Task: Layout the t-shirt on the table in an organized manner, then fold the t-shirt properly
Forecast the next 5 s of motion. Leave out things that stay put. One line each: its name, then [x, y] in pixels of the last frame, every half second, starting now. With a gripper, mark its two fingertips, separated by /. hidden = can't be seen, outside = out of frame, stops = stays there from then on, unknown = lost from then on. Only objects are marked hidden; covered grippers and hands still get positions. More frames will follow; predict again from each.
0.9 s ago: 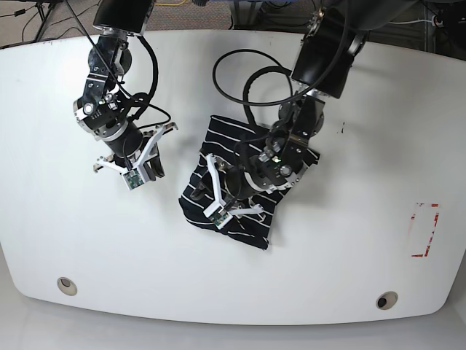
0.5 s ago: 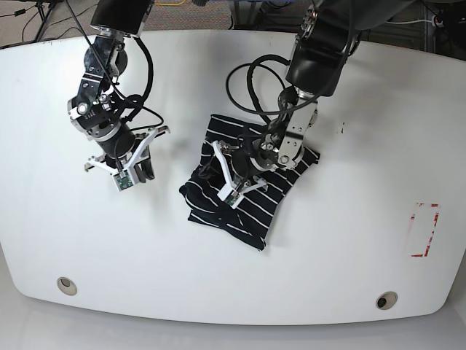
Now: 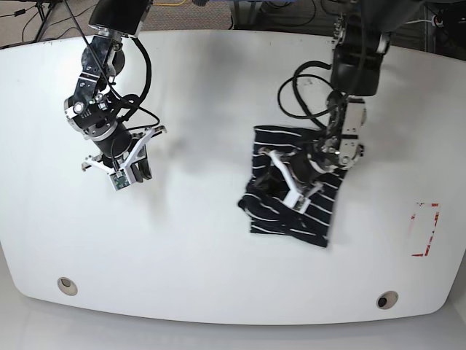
black striped t-shirt: [296, 184] [370, 163] [426, 144] [449, 135] stops
robot's left gripper: [272, 190]/[262, 185] [359, 169]/[349, 163] [412, 152]/[402, 146] [434, 150]/[424, 145] [395, 179]/[384, 172] [374, 147]/[360, 142] [357, 74]/[343, 69] [346, 8]/[333, 3] outside [315, 4]/[305, 2] [327, 19]/[317, 18]
robot's right gripper: [147, 179]/[141, 181] [146, 179]/[141, 181] [147, 178]/[141, 180] [147, 170]/[142, 172] [146, 168]/[140, 171] [143, 137]/[138, 139] [148, 74]/[142, 76] [151, 13]/[146, 14] outside outside [183, 7]/[179, 7]

